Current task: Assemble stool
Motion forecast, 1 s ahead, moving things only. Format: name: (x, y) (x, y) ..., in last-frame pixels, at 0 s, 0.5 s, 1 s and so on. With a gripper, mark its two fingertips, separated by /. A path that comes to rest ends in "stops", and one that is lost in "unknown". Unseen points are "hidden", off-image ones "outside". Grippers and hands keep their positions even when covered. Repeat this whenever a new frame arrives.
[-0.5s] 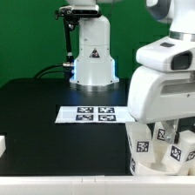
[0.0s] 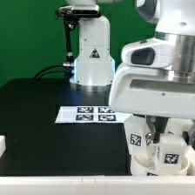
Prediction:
gripper: (159, 140)/(181, 143) (150, 137)/(170, 144) (140, 115)/(179, 125)

